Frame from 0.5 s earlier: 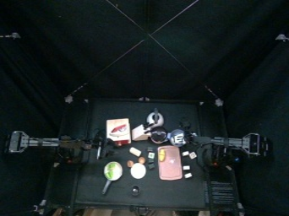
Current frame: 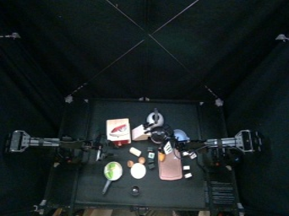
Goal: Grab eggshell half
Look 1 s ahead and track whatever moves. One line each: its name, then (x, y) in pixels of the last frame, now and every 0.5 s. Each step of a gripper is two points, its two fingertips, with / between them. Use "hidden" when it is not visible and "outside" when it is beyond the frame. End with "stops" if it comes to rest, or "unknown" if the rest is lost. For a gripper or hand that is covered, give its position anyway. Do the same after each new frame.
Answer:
robot's left gripper: (119, 151)/(117, 161) (132, 158)/(129, 168) (133, 159)/(130, 169)
robot's right gripper: (154, 150)/(159, 144) (151, 146)/(155, 139) (152, 148)/(156, 141)

